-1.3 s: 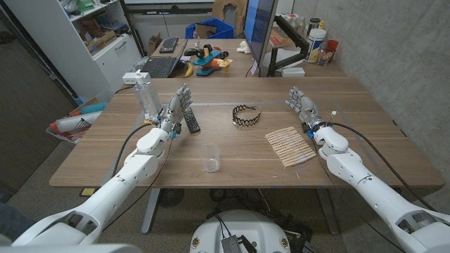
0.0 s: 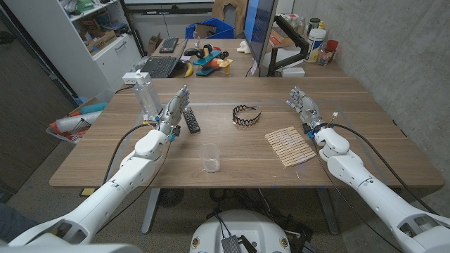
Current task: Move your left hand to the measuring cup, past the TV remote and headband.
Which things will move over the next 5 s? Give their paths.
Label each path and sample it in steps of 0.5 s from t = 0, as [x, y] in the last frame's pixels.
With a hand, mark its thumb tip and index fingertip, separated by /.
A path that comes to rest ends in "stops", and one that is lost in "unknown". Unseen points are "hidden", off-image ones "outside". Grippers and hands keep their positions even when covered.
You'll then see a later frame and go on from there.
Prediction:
left robot hand: [188, 92]/[186, 86] [186, 91]/[185, 85] [186, 91]/[185, 85] [188, 91]/[186, 87] [189, 94]/[187, 90] [190, 98]/[189, 93] [192, 100]/[191, 96] [195, 103]/[193, 98] [198, 106]/[196, 101] [201, 110]/[200, 103] [203, 112]/[201, 104]

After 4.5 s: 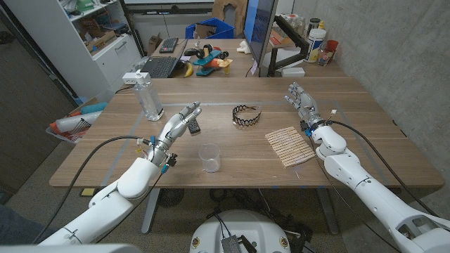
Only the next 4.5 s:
left robot hand: [201, 110]/[200, 103] [203, 112]/[201, 104] [205, 116]/[202, 105] [210, 120]/[205, 106] [215, 124]/[209, 108] [219, 129]/[213, 110] [221, 132]/[215, 113] [222, 135]/[216, 115] [223, 137]/[217, 117] [223, 142]/[217, 122]

